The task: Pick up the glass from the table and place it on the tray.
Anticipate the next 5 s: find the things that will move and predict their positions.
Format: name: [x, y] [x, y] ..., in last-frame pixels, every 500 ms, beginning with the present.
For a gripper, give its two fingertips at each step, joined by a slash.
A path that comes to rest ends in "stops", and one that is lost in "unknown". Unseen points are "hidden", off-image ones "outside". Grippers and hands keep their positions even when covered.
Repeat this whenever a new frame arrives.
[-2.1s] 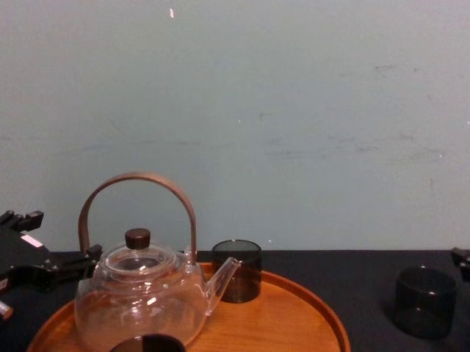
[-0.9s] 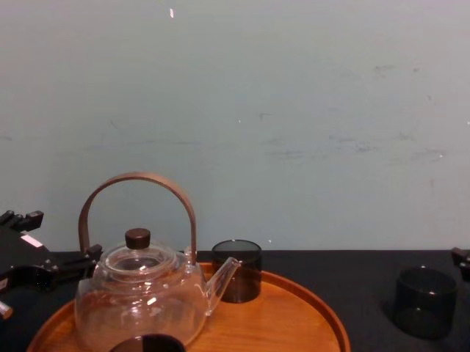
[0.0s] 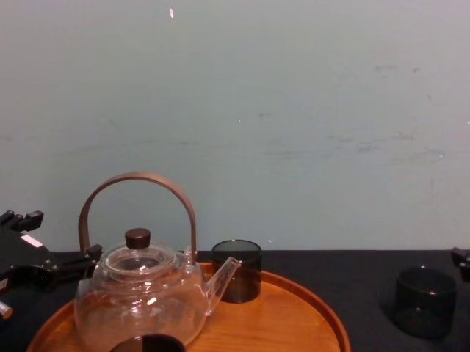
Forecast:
right gripper: [455, 256]/[469, 235] [450, 273]/[469, 249] [455, 296]/[469, 270] outside outside outside outside outside outside outside outside

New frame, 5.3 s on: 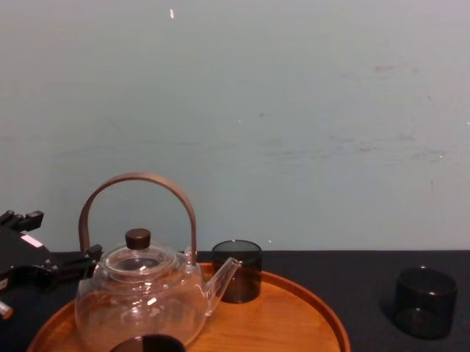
smoky gray glass: hidden hidden hidden hidden [369, 345] [340, 335] [300, 324] [273, 328] [260, 337] [256, 342] [257, 345]
right gripper: outside outside outside outside [336, 351]/[370, 329] [307, 351]/[343, 317] [267, 344]/[305, 303] [240, 350]/[279, 307] [226, 351]/[267, 319] [222, 351]/[263, 324] [222, 351]/[263, 326]

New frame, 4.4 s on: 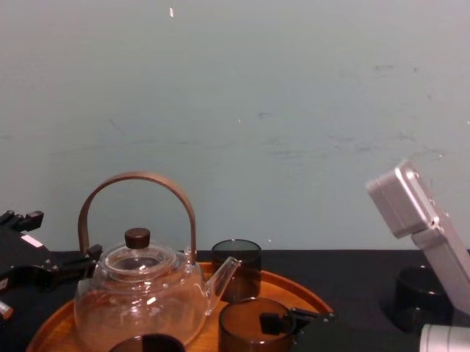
smoky gray glass: [256, 342] [256, 345] [258, 345] [256, 348] [253, 350] stops
right gripper: [222, 351]/[263, 323] [222, 351]/[263, 326] [222, 351]/[264, 327] [221, 351]/[265, 329] [224, 351]/[269, 338] [235, 351]/[281, 351] [244, 351]/[289, 351] outside outside [450, 337]/[469, 309] [442, 336]/[469, 309]

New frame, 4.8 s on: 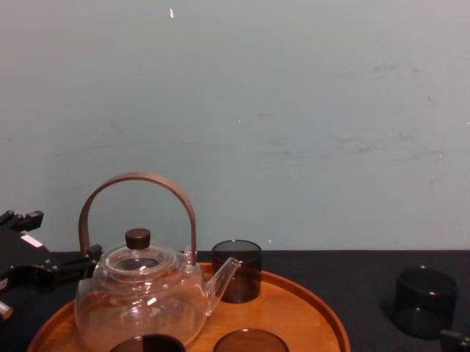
smoky gray glass: [425, 302] [425, 302] [425, 302] [426, 300] [424, 296] [424, 296] [423, 296] [419, 291] [414, 286] [402, 278] [358, 264]
right gripper: [444, 340]/[469, 312] [440, 330]/[469, 304] [436, 319]/[469, 296] [418, 313]/[461, 292] [404, 310]/[446, 289] [398, 304]/[435, 279] [395, 304]/[428, 279] [391, 299]/[424, 275] [387, 295]/[420, 270] [375, 289]/[408, 264] [330, 276]/[366, 252]

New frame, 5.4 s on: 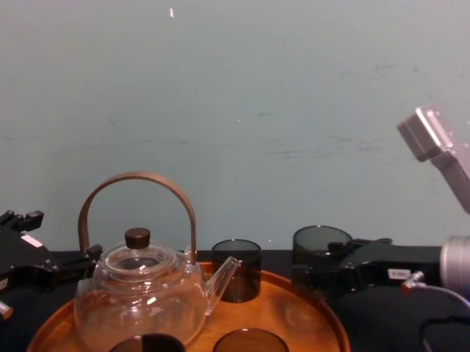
smoky gray glass: [322, 263] [293, 270] [284, 285] [278, 298] [276, 306] [277, 309] stops
right gripper: [295, 275]/[331, 250] [267, 283]/[303, 257] [258, 298]/[294, 271] [252, 311]/[288, 283] [249, 316]/[287, 286] [263, 319]/[301, 288] [286, 324]/[324, 292] [310, 329]/[348, 296] [379, 296]/[416, 270] [422, 257]/[466, 239] [422, 259]/[466, 241]

